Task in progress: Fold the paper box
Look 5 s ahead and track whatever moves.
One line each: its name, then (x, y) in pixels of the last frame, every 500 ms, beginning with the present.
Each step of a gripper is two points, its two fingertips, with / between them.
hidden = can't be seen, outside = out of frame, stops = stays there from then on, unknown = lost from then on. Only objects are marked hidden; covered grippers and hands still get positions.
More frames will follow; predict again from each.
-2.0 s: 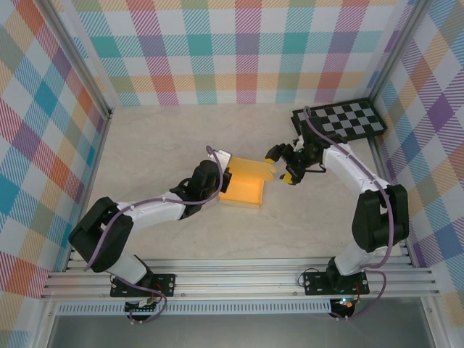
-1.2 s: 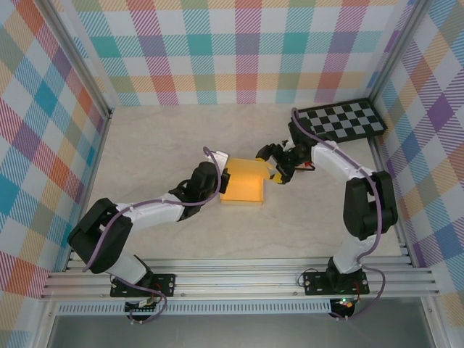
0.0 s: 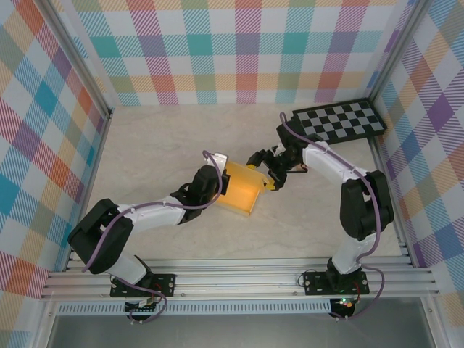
yellow paper box: (241, 188) (240, 188) (239, 188) (240, 189) (240, 190) (242, 192) (246, 194) (245, 198) (245, 202) stops
robot's left gripper: (222, 168)/(222, 168) (221, 169)/(221, 169) (221, 169)/(221, 169) (220, 173)/(221, 173) (220, 174)/(221, 174) (221, 176)/(222, 176) (223, 183)/(226, 184) (203, 169)/(219, 169) (212, 199)/(226, 185) (224, 199)/(233, 188) (225, 198)/(232, 191)
robot's right gripper: (248, 170)/(262, 185) (248, 169)/(262, 186) (245, 169)/(257, 186) (249, 173)/(258, 186) (253, 177)/(259, 184) (253, 179)/(257, 185) (259, 180)/(260, 182) (258, 178)/(261, 181) (261, 177)/(264, 180) (261, 179)/(264, 182) (261, 183)/(264, 185)

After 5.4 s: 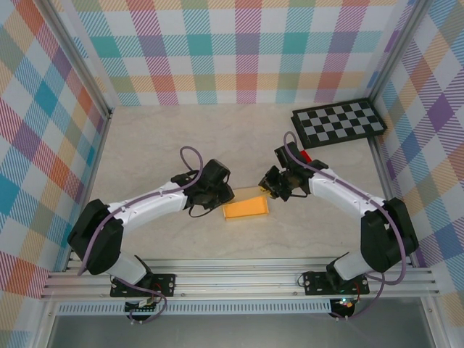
yellow paper box: (245, 204) (242, 205) (241, 207) (240, 204) (240, 204) (240, 204) (239, 204) (240, 203) (241, 200) (244, 198) (249, 194)
robot's left gripper: (222, 201)/(230, 197) (220, 199)/(228, 196) (219, 198)/(229, 194) (217, 200)/(227, 196) (217, 200)/(227, 197) (214, 202)/(223, 200) (213, 201)/(221, 199) (218, 193)/(227, 191) (216, 185)/(225, 183) (217, 198)/(226, 196) (226, 191)/(234, 189)
robot's right gripper: (261, 188)/(264, 191) (257, 188)/(262, 194) (255, 189)/(262, 195) (250, 189)/(256, 194) (258, 193)/(265, 199) (264, 198)/(272, 202) (256, 189)/(264, 192) (249, 197)/(254, 200) (251, 193)/(257, 197) (254, 189)/(259, 194) (260, 181)/(267, 185)

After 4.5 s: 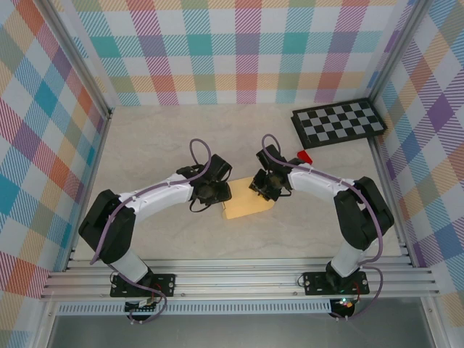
yellow paper box: (244, 198) (249, 194) (250, 189) (251, 192) stops
robot's left gripper: (216, 198)/(226, 196) (225, 191)/(234, 189) (222, 181)/(233, 179) (218, 195)/(228, 193) (222, 200)/(231, 198) (226, 205)/(235, 202) (228, 206)/(234, 203) (229, 206)/(231, 205) (225, 206)/(237, 202) (232, 206)/(238, 204) (233, 204)/(234, 204)
robot's right gripper: (253, 189)/(259, 194) (260, 181)/(267, 185) (270, 182)/(280, 185) (265, 195)/(273, 198) stops

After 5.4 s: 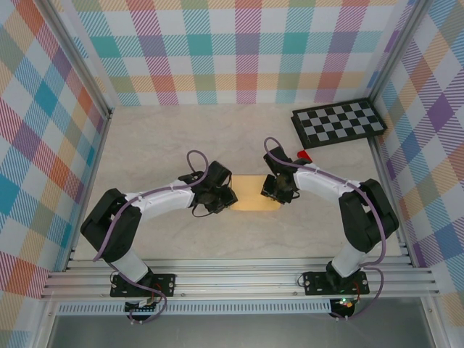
robot's left gripper: (227, 206)/(234, 202) (223, 206)/(233, 201) (222, 206)/(230, 201) (224, 200)/(235, 195) (225, 193)/(234, 189) (227, 198)/(234, 194) (229, 202)/(235, 199) stops
robot's right gripper: (266, 195)/(274, 199) (265, 195)/(274, 199) (269, 195)/(279, 199) (264, 198)/(275, 204) (265, 201)/(276, 207) (264, 203)/(274, 209) (261, 208)/(268, 213) (267, 207)/(272, 210) (271, 209)/(271, 209) (270, 208)/(275, 211) (271, 208)/(275, 210)

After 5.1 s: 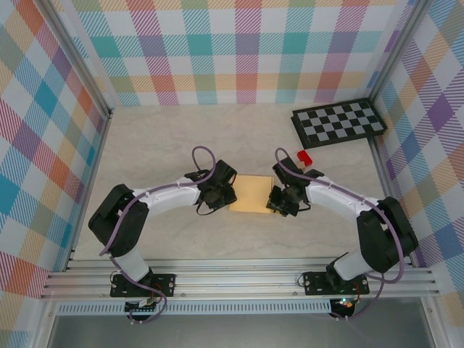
yellow paper box: (252, 194) (250, 192) (249, 191) (249, 190) (249, 188) (249, 187) (248, 185) (247, 181) (246, 176) (245, 172) (244, 171)
robot's left gripper: (226, 202)/(232, 199) (224, 200)/(232, 197) (223, 191)/(233, 188) (225, 191)/(234, 188) (226, 189)/(234, 187) (227, 188)/(235, 186) (227, 187)/(235, 185) (226, 186)/(234, 184) (228, 187)/(236, 184) stops
robot's right gripper: (270, 209)/(274, 211) (270, 204)/(274, 206) (270, 202)/(274, 205) (268, 200)/(272, 201) (268, 197)/(271, 199) (268, 194)/(271, 196) (267, 193)/(269, 195) (267, 190)/(269, 191) (264, 187)/(264, 187) (256, 179)/(257, 180) (247, 183)/(247, 184)

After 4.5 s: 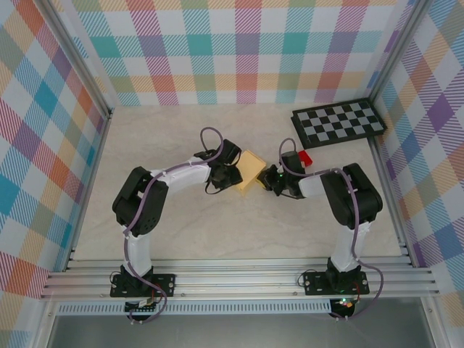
yellow paper box: (245, 172) (244, 171) (247, 170) (252, 172) (252, 173) (251, 173) (251, 173) (249, 174) (249, 176) (252, 175) (255, 183)
robot's left gripper: (231, 185)/(238, 182) (230, 185)/(237, 181) (234, 183)/(240, 179) (235, 183)/(243, 180) (225, 167)/(235, 164) (229, 162)/(238, 158) (232, 167)/(241, 163) (228, 173)/(236, 167) (228, 175)/(236, 168) (231, 176)/(238, 169) (233, 180)/(242, 175)
robot's right gripper: (256, 179)/(256, 180) (246, 183)/(247, 184) (230, 197)/(231, 199) (248, 190)/(249, 191) (266, 194)/(267, 195) (258, 196)/(258, 196) (253, 194)/(253, 194) (249, 196)/(249, 196) (246, 196)/(246, 196) (250, 197)/(250, 197) (256, 201)/(257, 202)

